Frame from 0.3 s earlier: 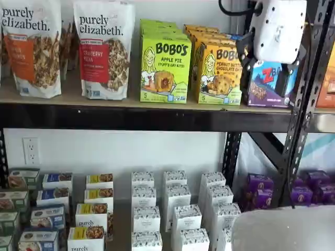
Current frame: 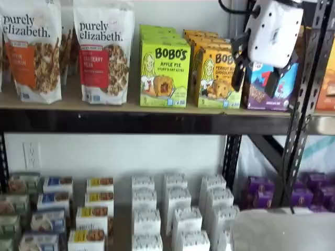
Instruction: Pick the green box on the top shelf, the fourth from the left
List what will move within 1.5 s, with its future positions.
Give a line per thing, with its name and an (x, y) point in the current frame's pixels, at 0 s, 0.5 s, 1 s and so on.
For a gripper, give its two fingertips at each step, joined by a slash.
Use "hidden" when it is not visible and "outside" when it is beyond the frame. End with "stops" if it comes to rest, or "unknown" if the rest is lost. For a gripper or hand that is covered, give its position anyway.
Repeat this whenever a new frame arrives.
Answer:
white two-finger gripper: (236, 91)/(271, 97) (233, 89)/(267, 95) (223, 85)/(257, 90) (212, 80)/(246, 84)

